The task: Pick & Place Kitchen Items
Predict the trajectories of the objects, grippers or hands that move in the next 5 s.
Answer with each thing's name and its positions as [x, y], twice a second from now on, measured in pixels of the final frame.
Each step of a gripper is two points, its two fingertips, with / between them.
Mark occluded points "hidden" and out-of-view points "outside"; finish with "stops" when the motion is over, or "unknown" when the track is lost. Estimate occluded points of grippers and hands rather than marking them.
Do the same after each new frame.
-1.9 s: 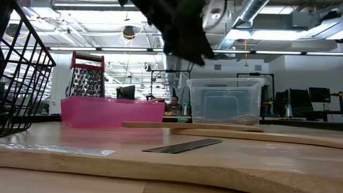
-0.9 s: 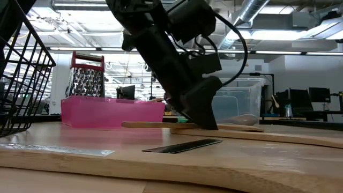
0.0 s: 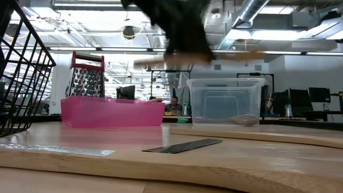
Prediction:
wooden fork: [199, 59] hidden hidden hidden hidden hidden hidden hidden hidden [150, 5] [155, 6]
robot's left gripper: [213, 55]/[216, 54] outside outside outside outside outside outside outside outside outside outside

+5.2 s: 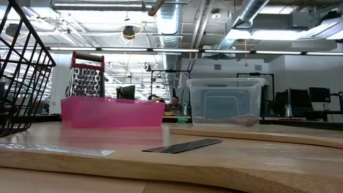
wooden fork: [158, 6] [171, 8] [213, 32] [224, 62] [225, 79] [229, 69] [240, 47] [255, 49] [263, 64] [260, 73] [252, 81]
robot's right gripper: outside outside [210, 1]/[210, 2] [206, 38]/[207, 38] [204, 68]/[205, 68] [200, 59]/[201, 59] [207, 19]/[208, 20] [235, 39]/[235, 39] [230, 57]/[230, 57] [225, 67]/[226, 68] [215, 66]/[216, 66]

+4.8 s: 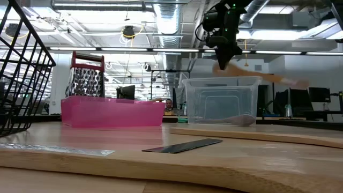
wooden fork: [260, 76] [239, 89] stops
curved wooden spatula: [258, 137] [258, 137] [258, 137] [258, 137] [258, 137] [258, 137] [258, 137] [258, 136] [257, 136] [251, 108] [237, 40]
robot's left gripper: outside outside outside outside [226, 25]/[229, 11] [232, 74]/[233, 71] [229, 111]/[226, 113] [215, 129]/[209, 133] [206, 138]/[203, 143] [205, 134]/[205, 135] [208, 51]/[209, 50]
robot's right gripper: [220, 67]/[221, 67] [210, 60]/[212, 62] [216, 5]/[220, 15] outside outside outside outside outside outside outside outside

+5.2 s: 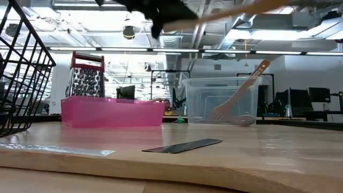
robot's left gripper: [198, 17]/[199, 15] outside outside outside outside outside outside outside outside outside outside

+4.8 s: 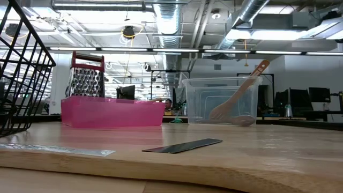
curved wooden spatula: hidden hidden hidden hidden [100, 2] [115, 22] [124, 57] [120, 81] [123, 89] [126, 99] [126, 104]
robot's left gripper: outside outside outside outside outside [111, 17]/[113, 17] [108, 55]/[110, 55] [100, 80]/[102, 79] [94, 89]/[96, 89] [94, 90]/[97, 90] [124, 38]/[126, 30]

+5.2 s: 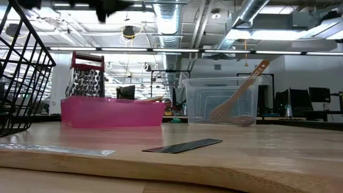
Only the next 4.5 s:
wooden spatula with white label: [171, 169] [171, 169] [171, 169] [174, 166] [179, 159] [187, 154] [223, 97] [279, 5] hidden hidden
flat black strip: [183, 146] [183, 146] [183, 146] [183, 146] hidden [197, 143] [201, 142] [207, 141] stops
robot's right gripper: outside outside outside [143, 49]/[147, 82] [183, 189]/[186, 159] [202, 189]/[202, 172] [195, 163]/[196, 159] outside/[197, 7] outside outside

